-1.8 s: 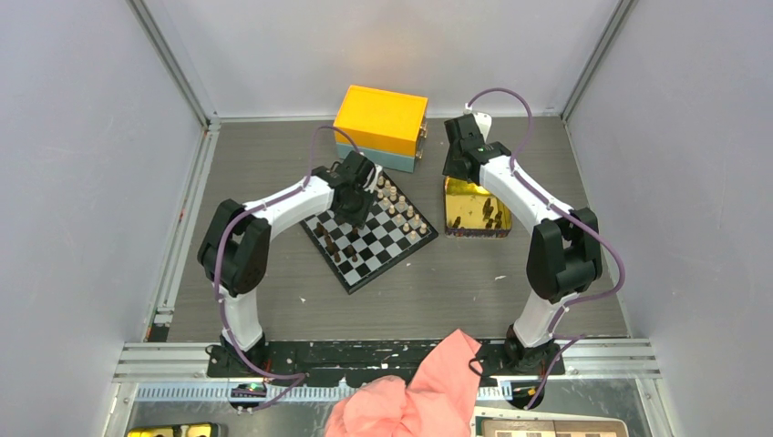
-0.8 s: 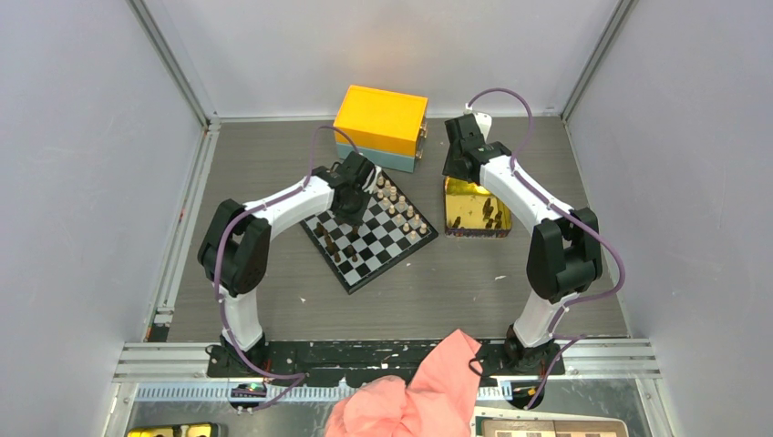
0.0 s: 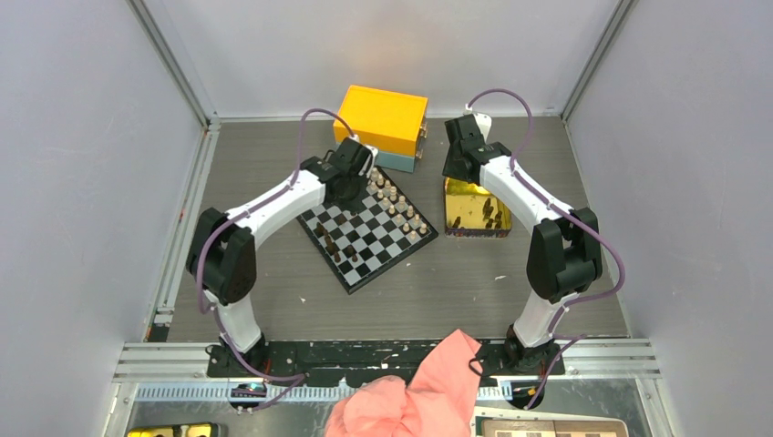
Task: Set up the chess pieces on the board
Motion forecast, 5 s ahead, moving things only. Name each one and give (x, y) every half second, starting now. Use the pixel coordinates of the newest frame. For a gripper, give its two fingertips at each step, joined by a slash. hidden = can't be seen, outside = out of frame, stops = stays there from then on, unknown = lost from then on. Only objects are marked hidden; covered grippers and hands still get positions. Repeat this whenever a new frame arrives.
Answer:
robot's left gripper: (352, 207)/(355, 208) (302, 187)/(305, 187) (303, 199)/(307, 199) (304, 203)/(308, 203) (304, 206)/(307, 206) (304, 210)/(307, 210) (298, 212)/(313, 210) (290, 193)/(309, 190) (282, 186)/(302, 182) stops
robot's right gripper: (453, 172)/(462, 174) (452, 172)/(461, 174) (451, 172)/(460, 174) (450, 173)/(459, 175) (450, 173)/(459, 175) (451, 174)/(460, 176) (451, 174)/(460, 176) (467, 172)/(477, 174) (483, 185)/(493, 189) (486, 195)/(495, 198) (487, 202)/(495, 205)

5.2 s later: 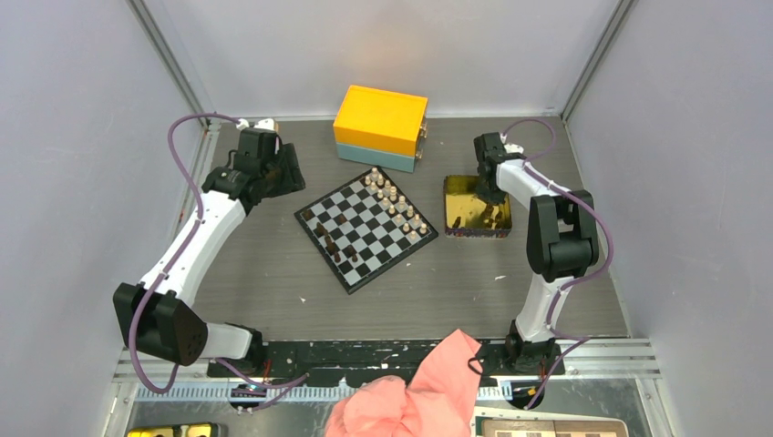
dark chess piece: (487, 205) hidden hidden hidden hidden (354, 229) stops
robot's left gripper: (283, 186)/(302, 181) (283, 190)/(303, 186) (281, 198)/(301, 193) (268, 205)/(295, 199) (267, 210)/(294, 203) (268, 211)/(295, 204) (269, 210)/(296, 203) (286, 209)/(313, 205) (318, 205)/(344, 209) stops
robot's right gripper: (490, 203)/(492, 203) (490, 197)/(492, 198) (456, 179)/(458, 180) (384, 187)/(386, 186) (352, 220)/(354, 219) (351, 227)/(357, 225) (351, 217)/(359, 213) (443, 167)/(455, 168) (483, 204)/(495, 208) stops

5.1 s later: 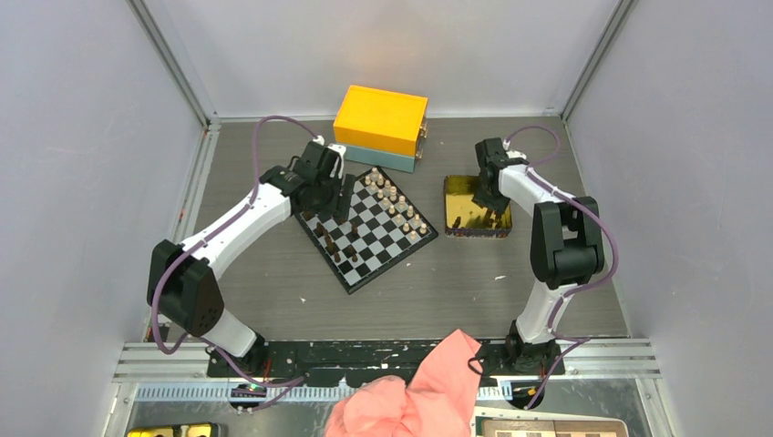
robot's left gripper: (322, 209)/(347, 214) (322, 209)/(347, 214) (322, 209)/(347, 214) (322, 209)/(347, 214) (320, 211)/(345, 216) (319, 213)/(344, 218) (318, 213)/(343, 218) (293, 219)/(320, 219) (256, 225)/(285, 219) (250, 231)/(280, 224) (252, 232)/(281, 225)
robot's right gripper: (485, 207)/(496, 212) (486, 209)/(494, 212) (489, 209)/(493, 210) (489, 203)/(494, 205) (483, 202)/(487, 204) (476, 201)/(480, 204) (463, 185)/(467, 187) (393, 210)/(399, 209) (343, 248)/(348, 245) (341, 262)/(345, 259) (341, 261)/(345, 258)

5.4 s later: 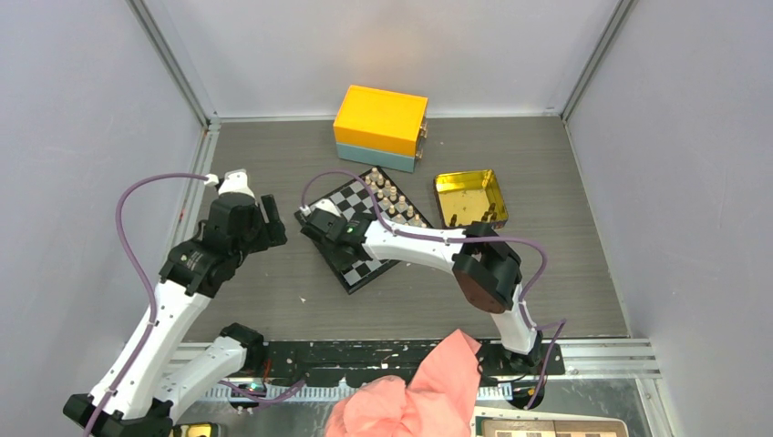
robot's left gripper: (252, 232)/(282, 226) (253, 232)/(283, 226) (254, 233)/(283, 226) (255, 231)/(285, 225) (256, 231)/(286, 225) (258, 228)/(289, 222) (269, 212)/(299, 206) (276, 208)/(306, 203) stops
robot's right gripper: (343, 262)/(347, 259) (344, 267)/(349, 263) (344, 266)/(348, 263) (343, 267)/(349, 263) (342, 268)/(349, 262) (341, 259)/(349, 254) (396, 187)/(405, 185) (475, 183)/(484, 185) (480, 191)/(487, 195) (484, 195)/(490, 200) (490, 200)/(497, 205)

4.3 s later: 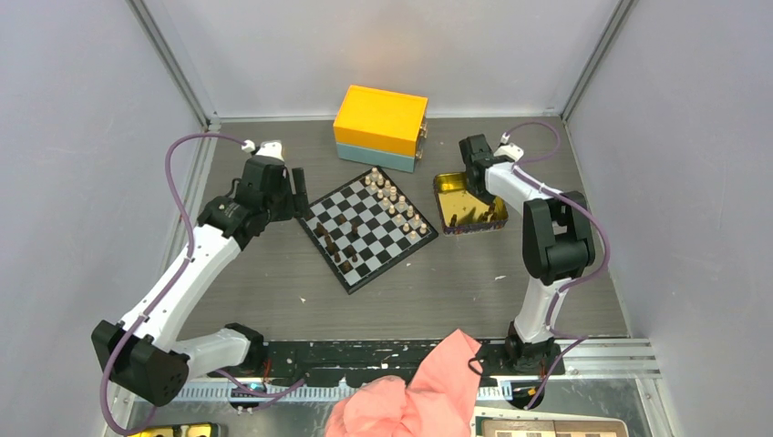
dark chess piece: (493, 209) (493, 209) (493, 209) (493, 209) (493, 209) (489, 209) hidden hidden hidden hidden (355, 220)
robot's left gripper: (276, 206)/(306, 203) (276, 207)/(306, 203) (275, 208)/(305, 205) (275, 209)/(305, 206) (275, 210)/(305, 207) (273, 211)/(303, 208) (272, 210)/(302, 207) (264, 217)/(294, 213) (254, 230)/(285, 226) (250, 234)/(281, 229) (248, 237)/(280, 232)
robot's right gripper: (482, 194)/(488, 199) (488, 198)/(495, 203) (491, 200)/(497, 205) (493, 202)/(500, 207) (495, 203)/(498, 206) (491, 202)/(493, 203) (473, 192)/(476, 193) (412, 170)/(415, 171) (367, 202)/(369, 201) (344, 203)/(346, 202) (352, 211)/(355, 209)

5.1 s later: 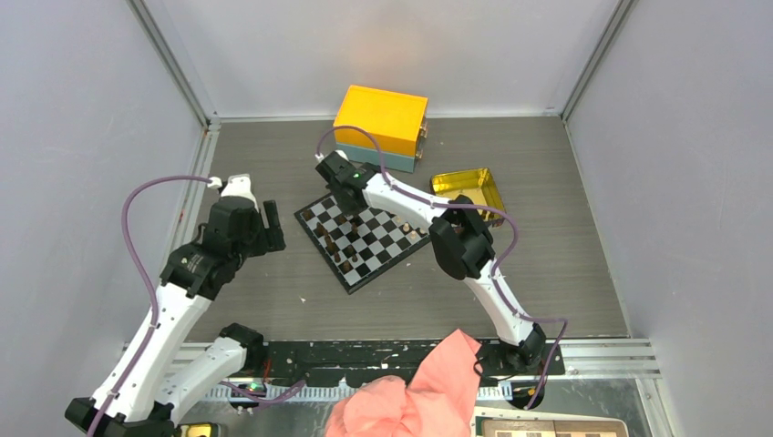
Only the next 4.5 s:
dark chess pawn: (341, 220) (341, 220) (341, 220) (341, 220) (341, 220) (341, 220) (341, 220) (341, 220) (338, 217) (326, 208)
robot's left gripper: (248, 237)/(280, 232) (248, 238)/(284, 233) (261, 223)/(295, 219) (311, 203)/(336, 206) (330, 207)/(347, 212) (335, 217)/(347, 221) (340, 213)/(349, 216) (340, 214)/(347, 217) (341, 215)/(344, 216) (321, 205)/(324, 206)
robot's right gripper: (352, 210)/(355, 208) (350, 212)/(359, 207) (357, 193)/(367, 189) (416, 159)/(428, 158) (431, 161)/(444, 161) (431, 160)/(443, 160) (431, 161)/(443, 162) stops

